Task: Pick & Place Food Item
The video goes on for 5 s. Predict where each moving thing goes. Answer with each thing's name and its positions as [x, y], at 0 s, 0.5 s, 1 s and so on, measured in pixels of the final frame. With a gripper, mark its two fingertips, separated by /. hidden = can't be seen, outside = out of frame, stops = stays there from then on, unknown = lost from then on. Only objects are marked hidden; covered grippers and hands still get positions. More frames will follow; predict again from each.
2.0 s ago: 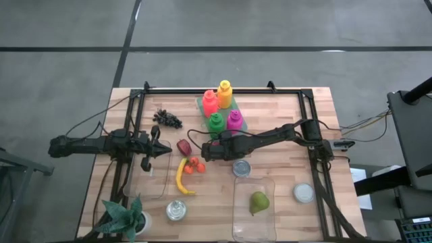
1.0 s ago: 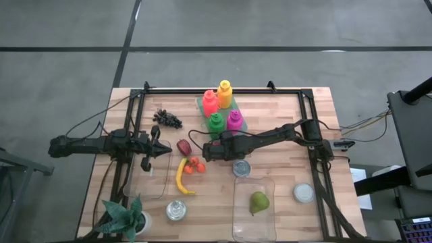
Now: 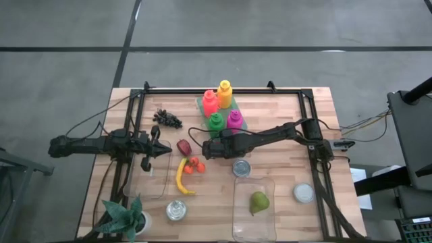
round pink-red fruit: hidden hidden hidden hidden hidden hidden hidden [226, 134] [243, 156] [254, 187] [252, 200]
robot's right gripper: [210, 147]/[226, 148] [212, 146]/[225, 147] [213, 146]/[226, 147] [214, 147]/[226, 148] [214, 147]/[226, 148] [214, 148]/[226, 148] [209, 144]/[222, 140] [216, 136]/[228, 129] [239, 157]/[247, 145] [250, 192]/[254, 178] [251, 206]/[252, 192]

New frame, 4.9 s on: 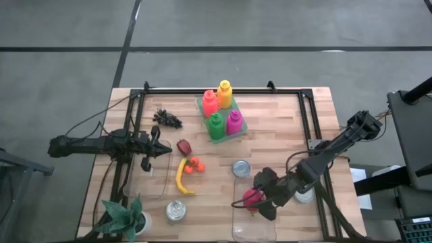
round pink-red fruit: [253, 200] [247, 201] [243, 202] [242, 207] stops
robot's right gripper: [251, 205]/[252, 192] [244, 207]/[246, 194] [240, 208]/[242, 193] [239, 210]/[241, 192] [240, 209]/[243, 192] [240, 194]/[243, 176] [233, 179]/[234, 158] [210, 171]/[213, 153] [188, 164]/[194, 147] [184, 163]/[191, 149] [188, 166]/[194, 151]

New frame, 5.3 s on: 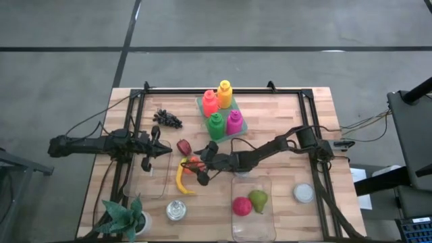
cluster of small oranges: [194, 165] [194, 166] [194, 166] [194, 165] [194, 163] [195, 161] [212, 164] [233, 168] [251, 192] [259, 215] [259, 224]
robot's right gripper: [188, 167]/[194, 152] [187, 170]/[190, 157] [189, 167]/[191, 160] [189, 163]/[190, 160] [189, 162]/[189, 161] [187, 157]/[187, 157] [193, 152]/[193, 152] [229, 164]/[229, 163] [248, 190]/[248, 190] [255, 214]/[255, 214] [254, 224]/[254, 224]

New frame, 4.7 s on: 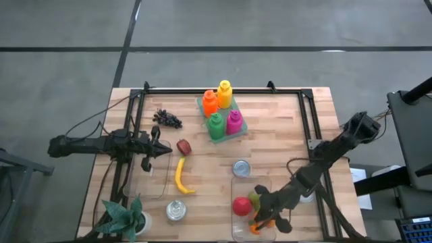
robot's left gripper: [172, 151]/[172, 151] [172, 151]/[172, 151] [172, 151]/[172, 151] [172, 151]/[172, 151] [172, 151]/[172, 151] [172, 151]/[172, 151] [172, 151]/[172, 151] [171, 152]/[171, 152] [168, 150]/[168, 150] [181, 146]/[181, 146] [182, 143]/[185, 143]
robot's right gripper: [256, 221]/[255, 221] [255, 224]/[254, 222] [257, 227]/[254, 219] [259, 219]/[255, 210] [252, 184]/[252, 174] stops

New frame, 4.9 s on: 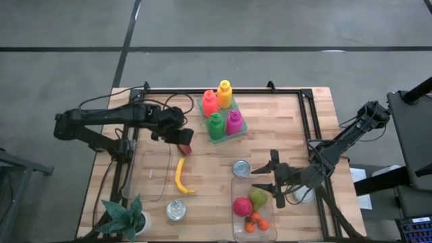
dark red apple: [184, 147] [184, 147] [184, 147] [184, 147] [184, 147] [186, 148] [192, 147] [194, 148] stops
robot's left gripper: [183, 143]/[184, 143] [178, 134]/[188, 132] [180, 138]/[190, 135] [181, 147]/[191, 145] [179, 144]/[189, 141] [180, 146]/[189, 144] [188, 142]/[198, 139] [187, 142]/[197, 140] [191, 147]/[201, 145] stops

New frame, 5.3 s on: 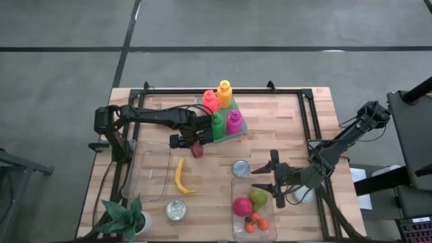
dark red apple: [197, 150] [196, 149] [196, 150] [196, 150] [196, 150] [196, 150] [196, 150] [196, 150] [196, 149] [198, 138] [206, 156]
robot's left gripper: [190, 147]/[201, 146] [192, 147]/[202, 146] [191, 147]/[201, 145] [191, 147]/[203, 146] [189, 145]/[203, 142] [191, 151]/[204, 146] [192, 151]/[201, 148] [193, 151]/[202, 148] [193, 150]/[202, 147] [196, 137]/[204, 136] [209, 150]/[211, 158]

